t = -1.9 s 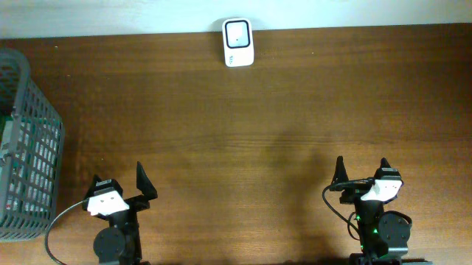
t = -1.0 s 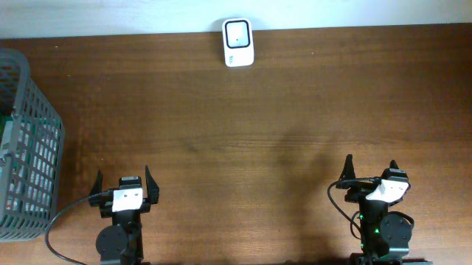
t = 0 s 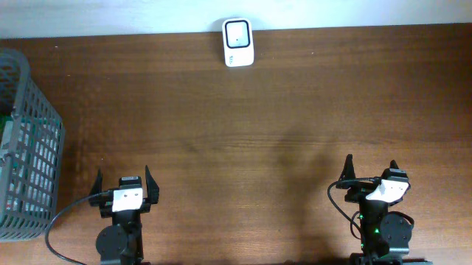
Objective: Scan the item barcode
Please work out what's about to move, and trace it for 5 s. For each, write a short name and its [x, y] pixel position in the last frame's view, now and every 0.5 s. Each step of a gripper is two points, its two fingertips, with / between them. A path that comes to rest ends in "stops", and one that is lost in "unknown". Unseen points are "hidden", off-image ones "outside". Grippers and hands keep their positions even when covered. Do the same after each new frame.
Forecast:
large green and white packet: [27, 163] [27, 163] [27, 163] hidden [27, 163] [27, 163] [27, 163] [27, 163] [27, 163] [26, 160] [17, 142]
robot's left gripper: [102, 171]/[144, 167] [101, 168]/[144, 165] [67, 130]/[123, 130] [63, 71]/[120, 80] [22, 72]/[74, 66] outside outside outside/[12, 160] [16, 168]/[25, 162] [11, 160]/[15, 156] [9, 146]/[9, 146]

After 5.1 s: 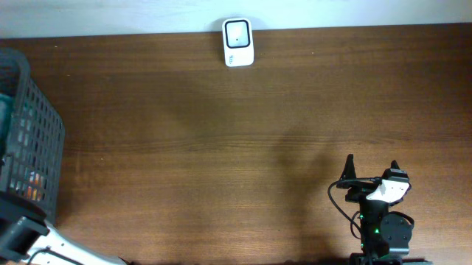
large green and white packet: [13, 136] hidden [72, 63] [128, 92] [184, 122] [240, 152] stops
robot's left gripper: outside outside [61, 42]/[61, 42] [205, 90]/[205, 90] [243, 125]/[243, 125] [228, 124]/[248, 133] [208, 78]/[230, 88] [20, 60]/[59, 48] outside outside/[11, 151] outside/[22, 166]

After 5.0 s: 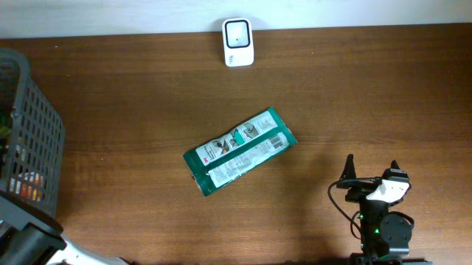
white tube with gold cap: [15, 179] [12, 179] [9, 177] hidden hidden [102, 78] [154, 121] [179, 139] [184, 141] stops
robot's left gripper: outside/[22, 166] [6, 182]/[25, 175] [14, 176]/[15, 176] outside outside [102, 78]/[102, 78] [173, 120]/[173, 120] [176, 139]/[182, 139] [169, 137]/[187, 137] [130, 90]/[158, 89] outside/[19, 101]

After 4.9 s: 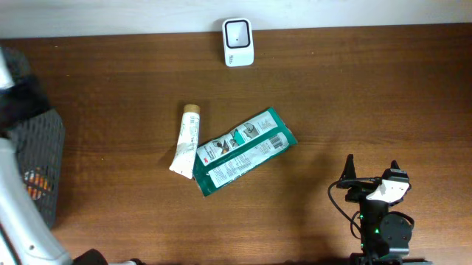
small orange tissue pack: [35, 185] [35, 185] [35, 185] [36, 186] [38, 187] [17, 159] [26, 98] [113, 86] [128, 94] [154, 115] [157, 121]
robot's left gripper: [17, 103]/[46, 90] outside [13, 188]/[27, 172] [25, 194]/[37, 181] [34, 187]/[34, 187] outside [19, 93]/[19, 93] [105, 85]/[105, 85] [121, 93]/[121, 93] [149, 112]/[149, 112] [152, 131]/[171, 127]

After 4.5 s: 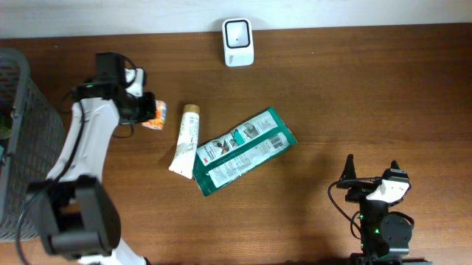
small orange tissue pack: [154, 115] [157, 121] [159, 127] [161, 130] stops
robot's left gripper: [149, 112]/[149, 112] [152, 131]/[171, 127] [130, 80]/[154, 77] outside outside outside/[3, 161] outside/[4, 168] outside [5, 177]/[5, 177] [8, 184]/[24, 174] outside/[20, 165]

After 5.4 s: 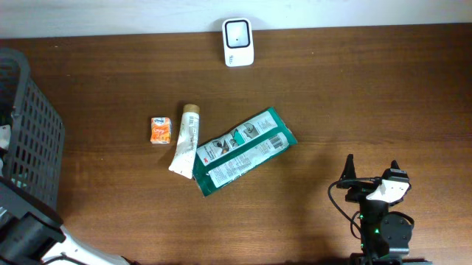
small mint green packet: [16, 172] [50, 121] [83, 70] [166, 62] [281, 109] [317, 135] [320, 145] stops
robot's left gripper: [17, 168]/[26, 165] [7, 154]/[7, 154] outside [178, 62]/[178, 62] [290, 105]/[290, 105] [316, 132]/[326, 145] [301, 109]/[315, 124] outside/[168, 3] outside/[8, 46] outside outside/[2, 114]

